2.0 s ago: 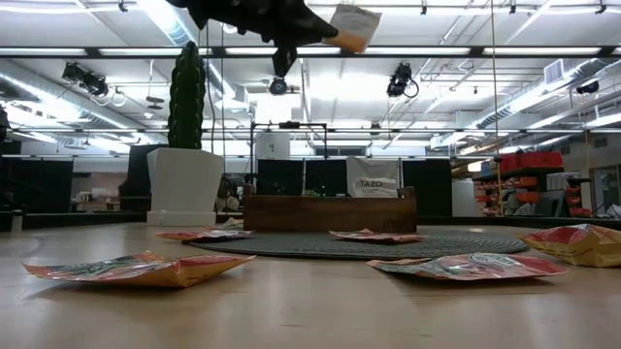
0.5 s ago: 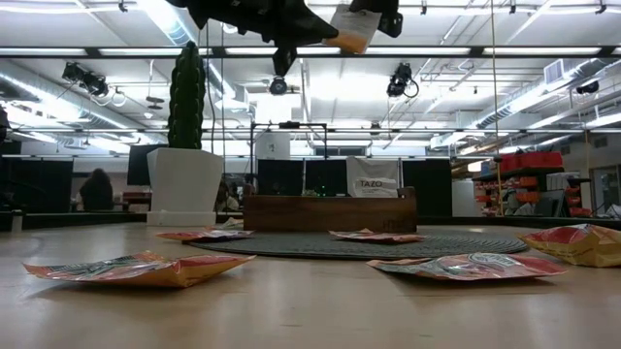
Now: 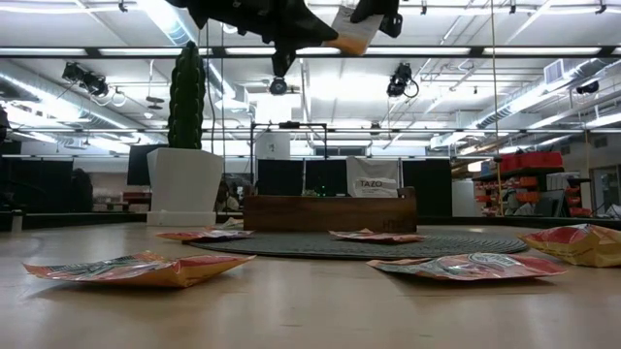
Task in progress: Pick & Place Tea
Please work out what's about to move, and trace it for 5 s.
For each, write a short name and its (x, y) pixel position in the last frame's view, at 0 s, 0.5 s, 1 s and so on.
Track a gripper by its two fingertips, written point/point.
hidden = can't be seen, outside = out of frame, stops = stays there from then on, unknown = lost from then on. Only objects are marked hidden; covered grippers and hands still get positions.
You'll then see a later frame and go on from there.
white and orange Tazo tea packet: (353, 30) (376, 58) (375, 102) (375, 133) (375, 157) (374, 170) (374, 184) stops
robot's left gripper: (335, 40)/(335, 37) (305, 42)/(306, 33) outside (256, 4)/outside (255, 8)/outside stops
robot's right gripper: (354, 22)/(354, 22) (374, 49)/(374, 49) (372, 92)/(372, 92) (372, 127)/(372, 127) (373, 147)/(373, 147) (374, 170)/(374, 170) (370, 175)/(370, 175) (370, 175)/(370, 175) (369, 160)/(367, 161) (363, 100)/(361, 112) (371, 57)/(368, 77)

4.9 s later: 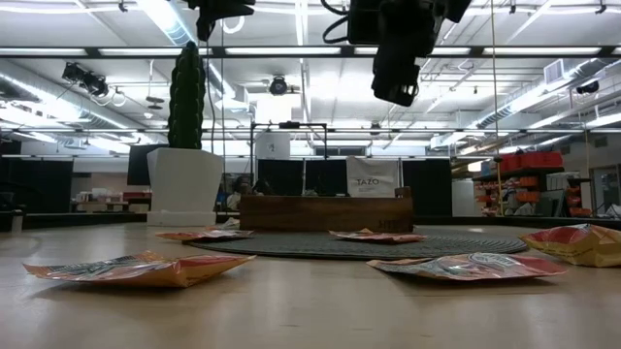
robot's right gripper: (380, 65)/(377, 86) (367, 43)/(368, 58) (427, 110)/(436, 132) (425, 146)/(449, 183) (399, 157)/(419, 195) (383, 172)/(388, 186) (355, 201)/(353, 207) (367, 210)/(360, 213) (372, 226)/(364, 227) (371, 235)/(366, 235) (371, 235)/(370, 235)

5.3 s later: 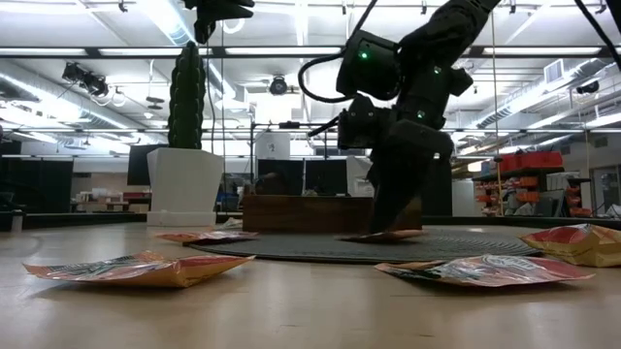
peach and black tea packet: (382, 236) (339, 201) (317, 162) (316, 117) (315, 46) (317, 5) stops
robot's left gripper: (253, 15)/(254, 5) (253, 15)/(254, 5) (253, 15)/(254, 6) (253, 15)/(254, 6) (262, 4)/outside outside (307, 7)/outside (312, 12)/outside (312, 2)/outside (312, 1)/(312, 0) (308, 16)/(308, 15)
robot's right gripper: (375, 233)/(375, 233) (338, 166)/(338, 166) (325, 124)/(325, 124) (326, 93)/(326, 93) (332, 27)/(332, 27) outside outside outside outside outside outside

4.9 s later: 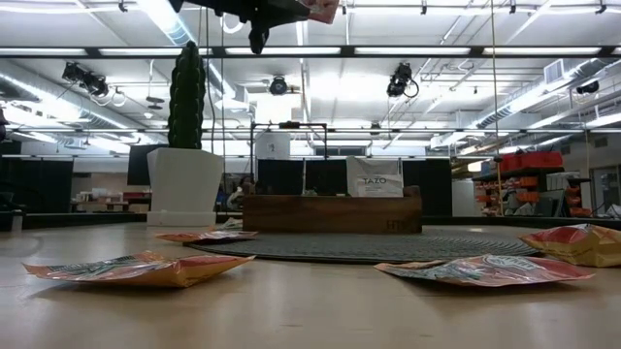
peach and black tea packet: (319, 5) (319, 8) (319, 10) (319, 10) (329, 14) (327, 44) (326, 118) (329, 159) (326, 178) (327, 184) (327, 187)
robot's left gripper: (308, 15)/(308, 14) (308, 17)/(308, 16) (306, 21)/(306, 20) (306, 21)/(307, 20) (291, 34)/(292, 25) (265, 23)/(266, 14) (260, 18)/(262, 8) stops
robot's right gripper: outside outside outside outside outside (333, 30)/(333, 30) (329, 104)/(329, 104) (332, 144)/(332, 144) (333, 163)/(333, 163) (331, 171)/(331, 171) (328, 180)/(327, 180)

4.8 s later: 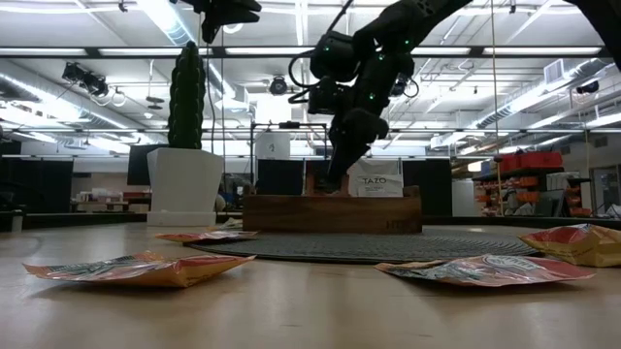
robot's left gripper: (260, 19)/(261, 9) (260, 20)/(261, 10) (257, 24)/(259, 15) (257, 25)/(258, 16) (257, 25)/(259, 15) (257, 24)/(259, 14) (261, 8)/outside (262, 1)/outside outside outside outside
robot's right gripper: (330, 181)/(330, 181) (329, 180)/(328, 179) (331, 152)/(332, 155) (356, 82)/(355, 85) (429, 54)/(429, 55) (480, 27)/(480, 28) (499, 44)/(499, 44) (526, 18)/(523, 26) outside/(603, 8) (520, 54)/(580, 125) (557, 170)/outside

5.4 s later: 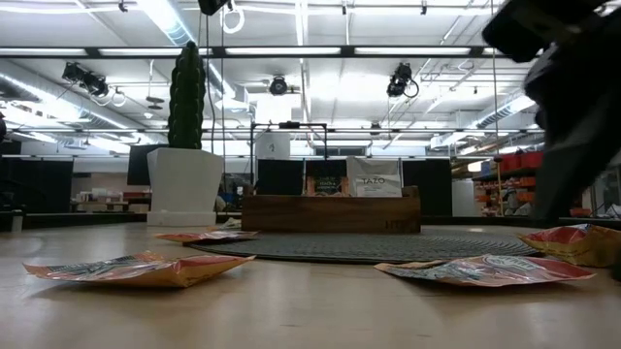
peach and black tea packet: (486, 271) (478, 271) (441, 266) (390, 244) (333, 137) (305, 74) hidden hidden hidden hidden (303, 40)
yellow and red tea packet: (578, 245) (578, 245) (578, 245) (565, 243) stops
robot's left gripper: outside outside outside outside outside outside outside outside outside outside (284, 25)/(284, 25)
robot's right gripper: (542, 220)/outside (495, 236)/(573, 296) (499, 301)/(508, 307) (445, 256)/(445, 256) (348, 130)/(348, 130) (330, 34)/(330, 34) outside outside outside outside outside

